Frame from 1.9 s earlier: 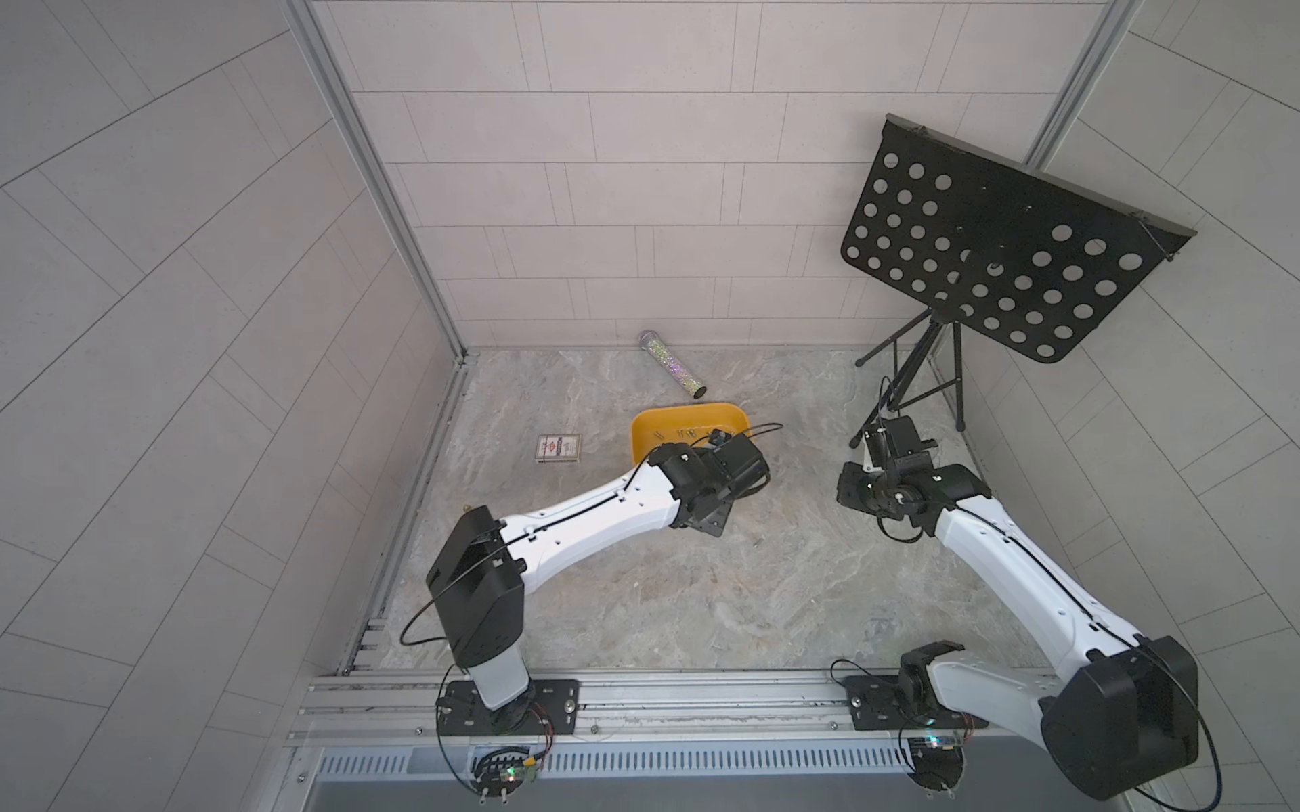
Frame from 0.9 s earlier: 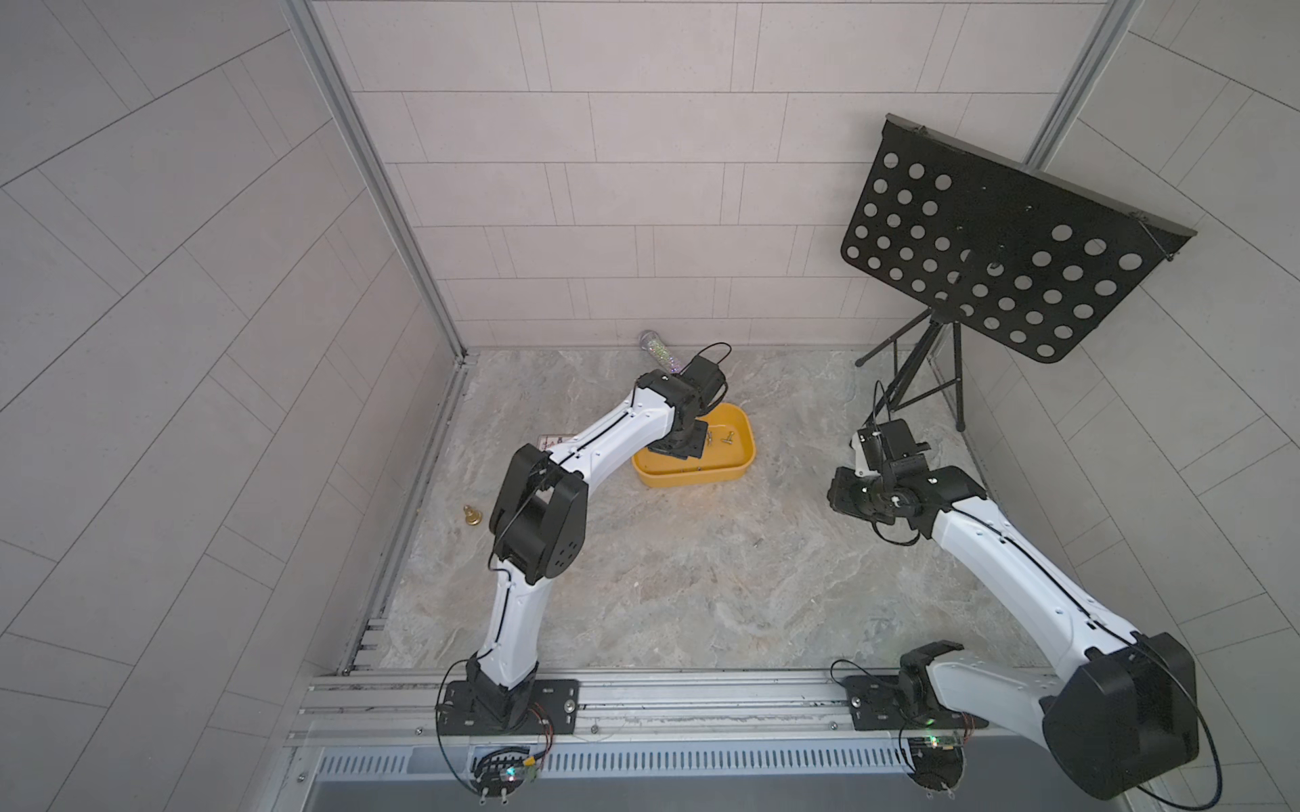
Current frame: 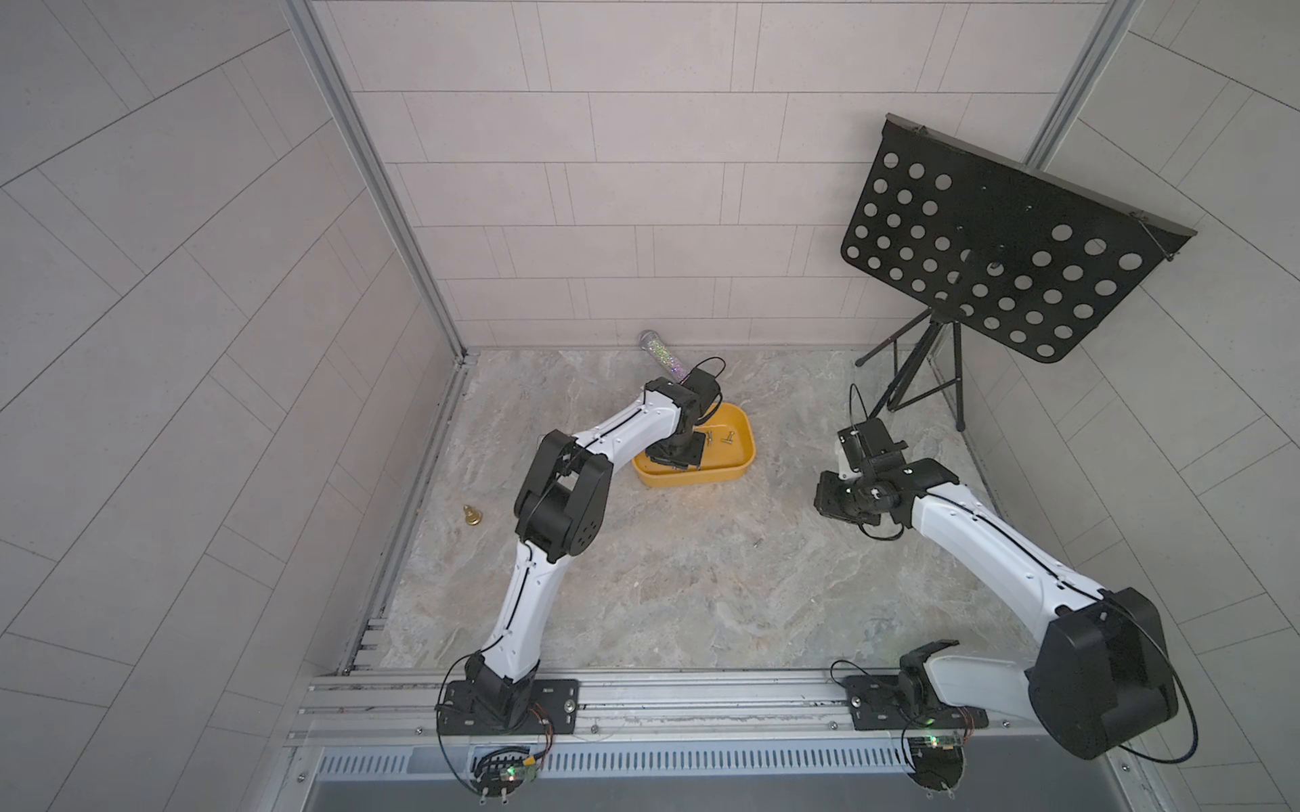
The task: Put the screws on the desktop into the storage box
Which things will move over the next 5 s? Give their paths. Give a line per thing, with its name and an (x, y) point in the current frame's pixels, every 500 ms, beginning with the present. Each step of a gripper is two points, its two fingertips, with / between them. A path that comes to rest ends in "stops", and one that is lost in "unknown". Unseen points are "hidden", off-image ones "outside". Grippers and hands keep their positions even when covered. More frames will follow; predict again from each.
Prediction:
left gripper: (674, 459)/(689, 461) (668, 449)/(682, 451) (638, 437)/(640, 449) (604, 454)/(604, 468) (582, 470)/(582, 484) stops
right gripper: (825, 501)/(829, 487) (821, 501)/(825, 487) (810, 510)/(815, 496) (804, 515)/(808, 501) (794, 522)/(798, 507) (778, 532)/(782, 518) (760, 532)/(764, 518) (754, 534)/(758, 522) (749, 533)/(753, 521) stops

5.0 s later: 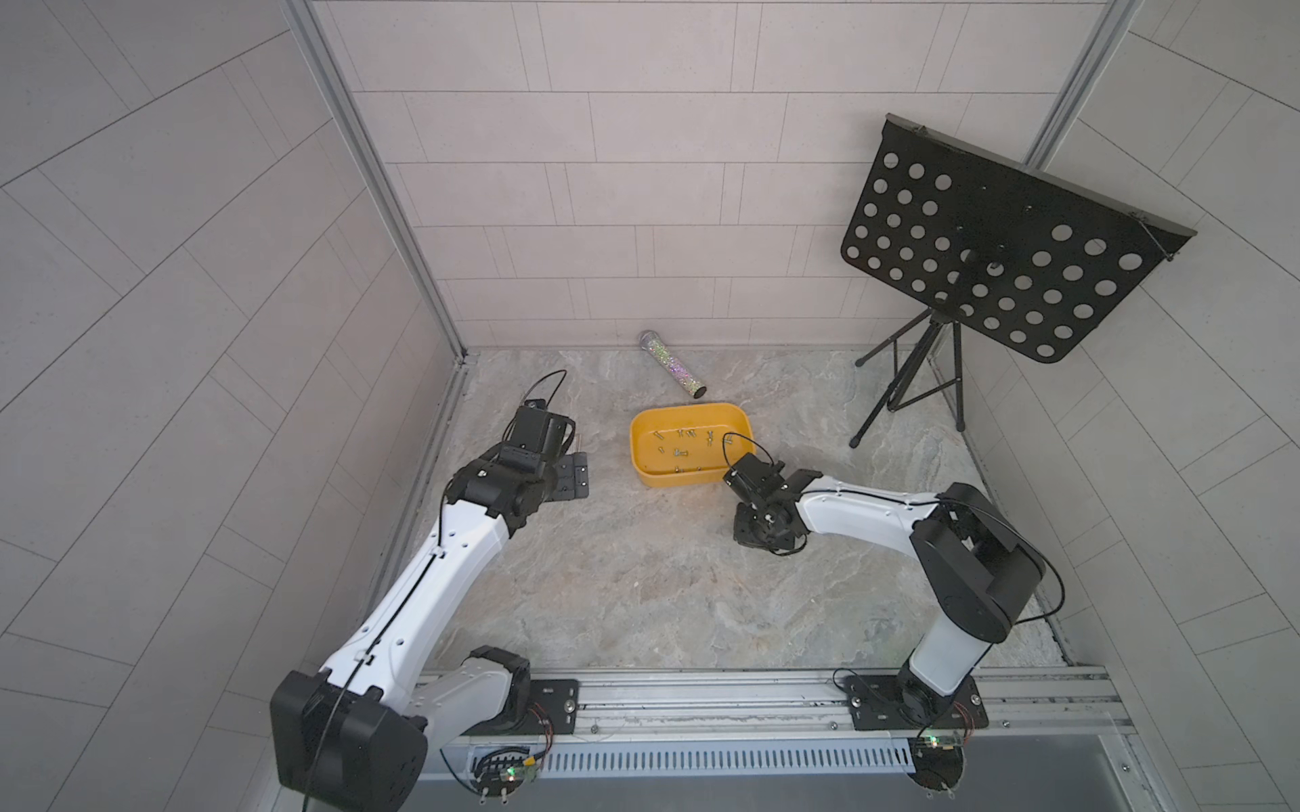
right gripper: (743, 530)/(745, 520) (741, 530)/(743, 520) (739, 528)/(741, 520) (742, 515)/(743, 507) (739, 492)/(739, 484) (737, 509)/(735, 497) stops

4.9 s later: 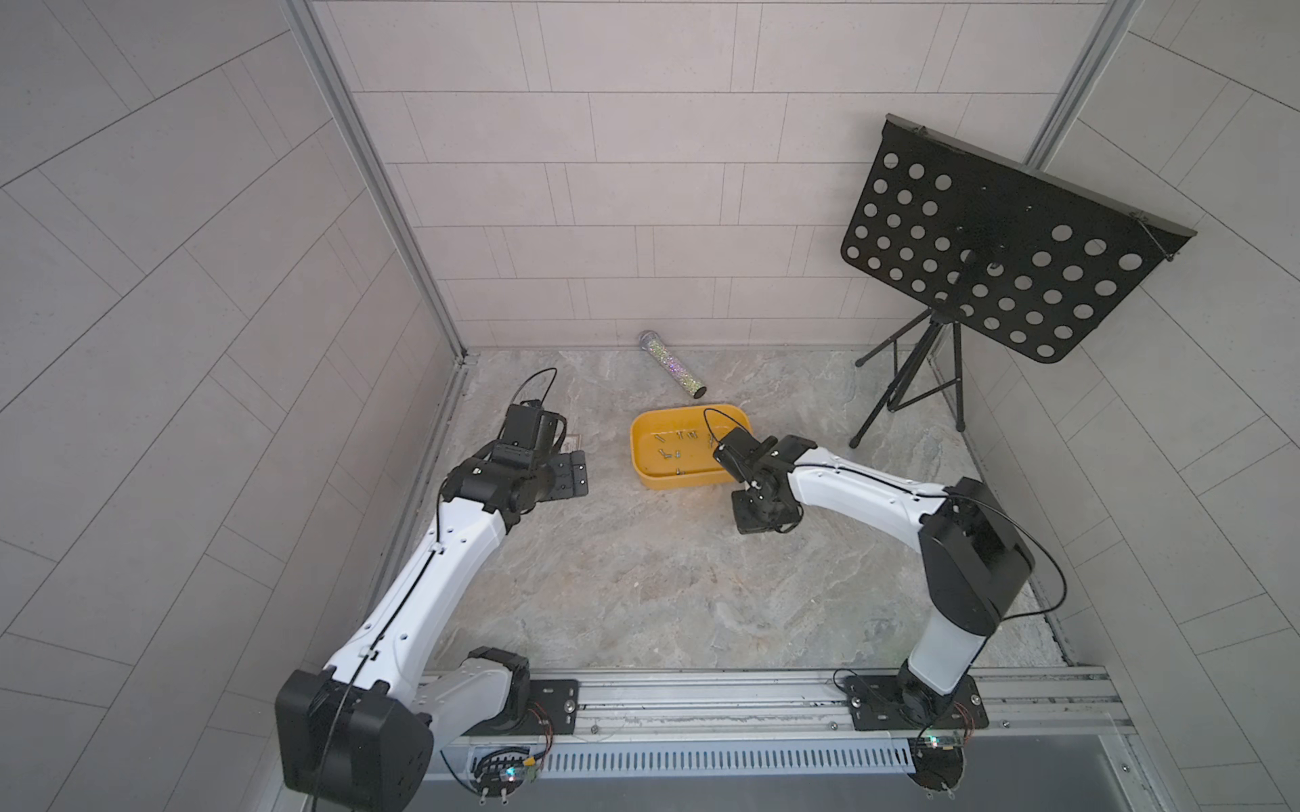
right gripper: (745, 516)/(743, 507) (725, 467)/(723, 458) (718, 447)/(716, 436) (715, 472)/(713, 460) (706, 486)/(702, 475) (695, 495)/(689, 485) (685, 503)/(676, 495) stops

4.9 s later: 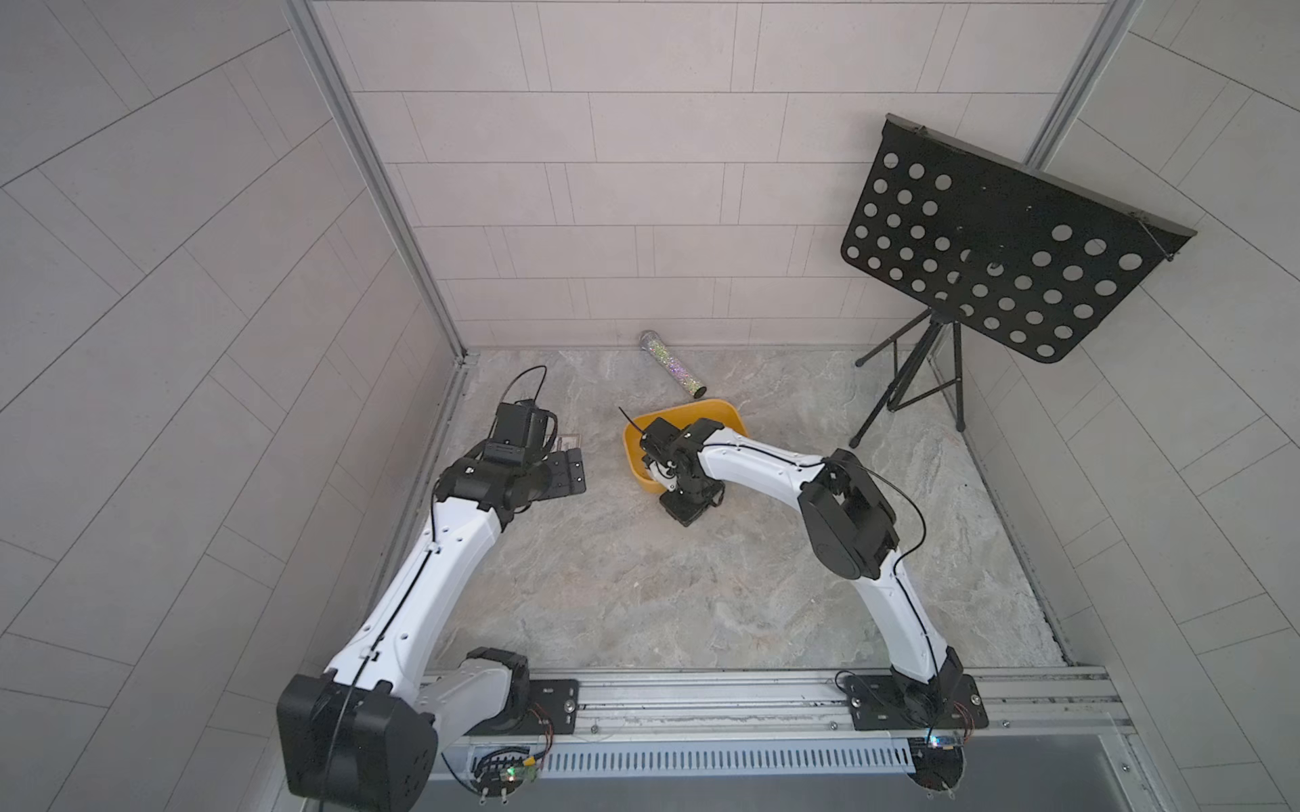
left gripper: (573, 467)/(573, 481) (572, 467)/(572, 481) (571, 467)/(571, 481) (571, 467)/(571, 481) (571, 466)/(571, 480) (571, 465)/(571, 479) (568, 462)/(570, 477) (552, 461)/(555, 475) (509, 486)/(523, 490) (494, 497)/(515, 493) (505, 486)/(527, 483)
right gripper: (685, 510)/(678, 503) (683, 507)/(677, 501) (682, 496)/(676, 490) (684, 457)/(678, 451) (692, 450)/(686, 442) (700, 443)/(694, 434) (745, 432)/(741, 419) (819, 458)/(817, 444) (866, 480)/(877, 477) stops

